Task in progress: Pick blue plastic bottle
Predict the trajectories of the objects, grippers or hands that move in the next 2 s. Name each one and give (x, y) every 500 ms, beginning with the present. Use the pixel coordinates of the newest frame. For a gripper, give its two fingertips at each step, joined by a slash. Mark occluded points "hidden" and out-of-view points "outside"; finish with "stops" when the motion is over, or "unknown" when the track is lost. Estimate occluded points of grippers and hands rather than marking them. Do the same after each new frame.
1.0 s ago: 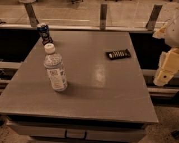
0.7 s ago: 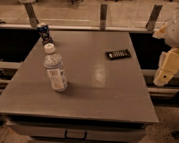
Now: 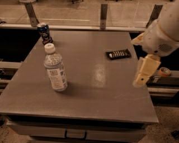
robot gripper: (132, 42)/(136, 85) (102, 50)/(105, 90) (79, 56)/(79, 96) (66, 55)/(60, 94) (56, 54)/(47, 86)

